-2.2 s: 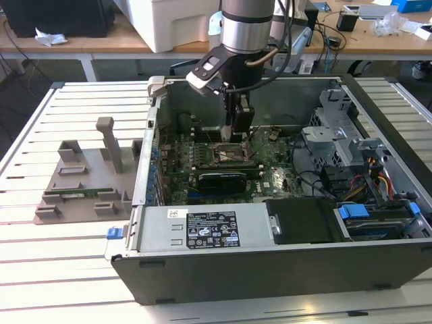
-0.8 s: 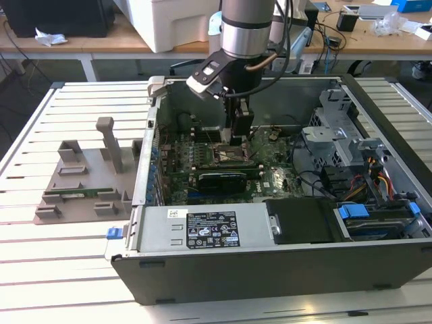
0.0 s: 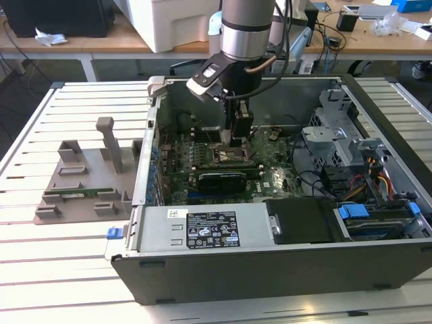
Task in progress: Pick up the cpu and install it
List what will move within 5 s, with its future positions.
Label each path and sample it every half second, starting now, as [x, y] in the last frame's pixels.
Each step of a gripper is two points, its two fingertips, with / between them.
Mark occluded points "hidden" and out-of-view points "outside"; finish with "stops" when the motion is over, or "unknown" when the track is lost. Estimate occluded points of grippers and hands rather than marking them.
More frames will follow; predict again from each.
robot gripper: [235, 130]/[236, 145] [235, 131]/[236, 146] [235, 132]/[236, 147] [235, 133]/[236, 148] [235, 134]/[236, 148] [235, 134]/[236, 149] [235, 135]/[235, 150] [234, 136]/[235, 151] stops

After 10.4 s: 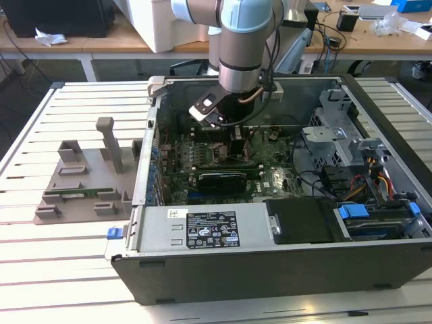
robot gripper: [233, 145]/[234, 159] [233, 145]/[234, 160] [233, 144]/[233, 160] [233, 142]/[233, 159] [232, 141]/[233, 158] [232, 140]/[233, 156] [232, 137]/[232, 154] [232, 134]/[232, 151] [232, 125]/[232, 141] [232, 117]/[232, 133] [232, 110]/[232, 126]

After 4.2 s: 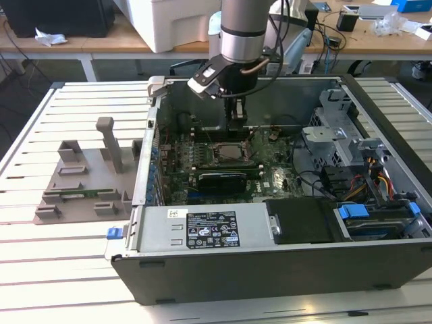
robot gripper: [232, 122]/[232, 138] [232, 114]/[232, 131] [232, 108]/[232, 124] [232, 104]/[233, 120] [232, 101]/[233, 117] [233, 101]/[233, 117] [233, 101]/[233, 117] [236, 101]/[237, 117] [245, 101]/[247, 117] [254, 102]/[256, 117] [263, 105]/[265, 120]

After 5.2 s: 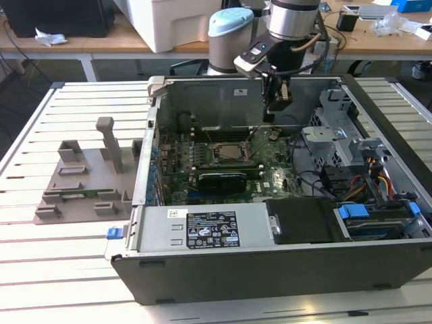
robot gripper: [267, 107]/[269, 122] [269, 111]/[271, 127] [270, 114]/[272, 130] [269, 117]/[271, 133] [269, 119]/[271, 135] [269, 121]/[271, 136] [268, 122]/[270, 138] [266, 124]/[268, 139] [263, 124]/[264, 139] [259, 124]/[260, 140] [256, 124]/[258, 140]

